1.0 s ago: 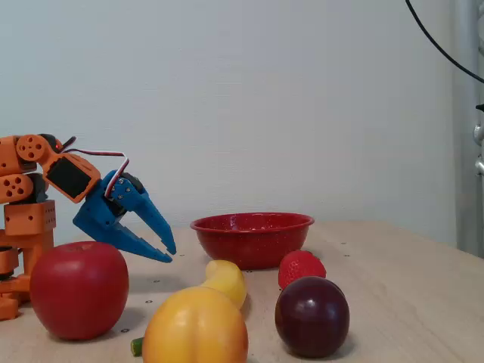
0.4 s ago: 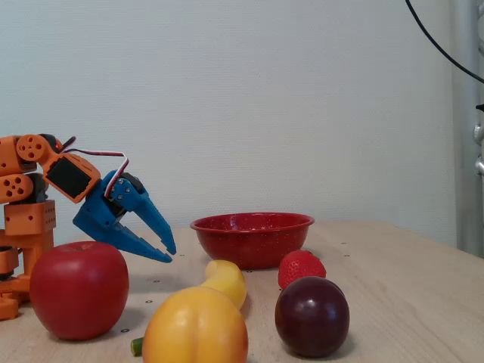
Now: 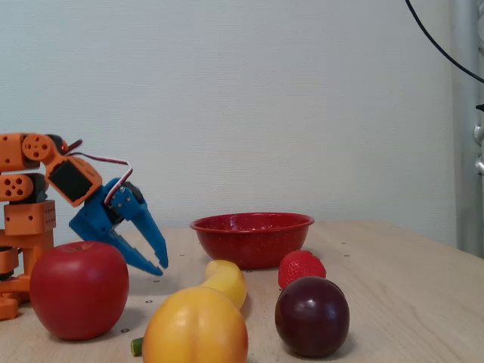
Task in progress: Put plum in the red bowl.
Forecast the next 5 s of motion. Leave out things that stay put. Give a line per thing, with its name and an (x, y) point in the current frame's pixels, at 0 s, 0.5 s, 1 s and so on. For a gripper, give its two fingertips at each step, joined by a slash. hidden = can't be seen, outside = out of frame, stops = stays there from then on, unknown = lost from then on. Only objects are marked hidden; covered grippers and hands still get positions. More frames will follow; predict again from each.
blue robot gripper: (161, 274)/(166, 267) (152, 230)/(160, 223) (187, 189)/(196, 184) (212, 245)/(288, 206) (235, 293)/(365, 227) (251, 315)/(378, 244) (268, 338)/(391, 261) (277, 351)/(399, 272) (270, 350)/(397, 276) (270, 350)/(397, 280) (270, 352)/(389, 294)

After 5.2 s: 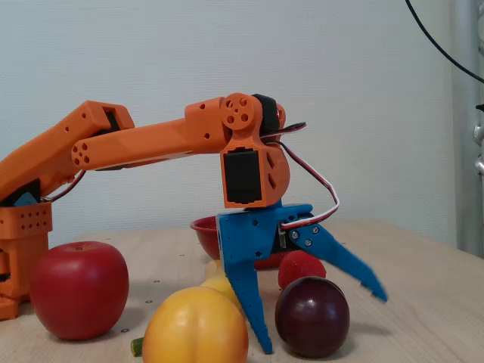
dark purple plum: (312, 317) (308, 317) (288, 221) (255, 166) (240, 166) (256, 223) (265, 235) (273, 236) (277, 237) (271, 239) (278, 237)
blue robot gripper: (270, 352)/(386, 300) (274, 351)/(363, 322) (258, 253)/(341, 226) (236, 196)/(296, 164) (227, 188)/(268, 153) (236, 229)/(273, 194) (225, 235)/(252, 208) (210, 232)/(225, 215) (195, 232)/(200, 224) (183, 247)/(186, 238) (170, 262)/(174, 254)

